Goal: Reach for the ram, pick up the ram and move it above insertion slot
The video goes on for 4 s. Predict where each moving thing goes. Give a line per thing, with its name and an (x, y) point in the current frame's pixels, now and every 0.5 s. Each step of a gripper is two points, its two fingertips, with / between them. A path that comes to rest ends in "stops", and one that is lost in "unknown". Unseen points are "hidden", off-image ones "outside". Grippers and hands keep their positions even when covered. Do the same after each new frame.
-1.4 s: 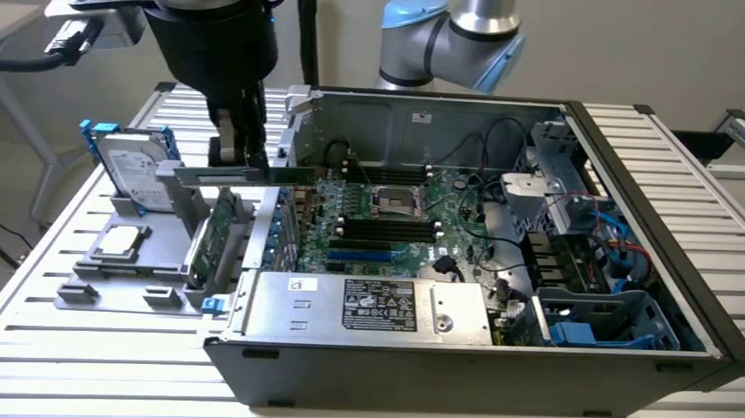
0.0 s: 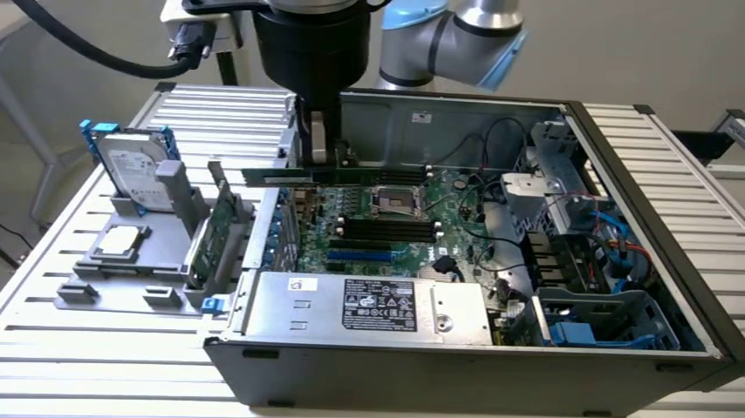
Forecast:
green RAM module: (312, 176) (328, 170) (344, 164) (358, 158) (366, 150) (374, 143) (382, 140) (389, 139) (393, 139)
gripper: (336, 178)/(336, 180) (358, 176)/(358, 178) (370, 168)/(371, 171) (379, 160)/(379, 162) (386, 152)/(387, 154) (393, 144)/(393, 146) (399, 139)/(400, 141) (407, 140)/(407, 142) (411, 141)/(411, 143)

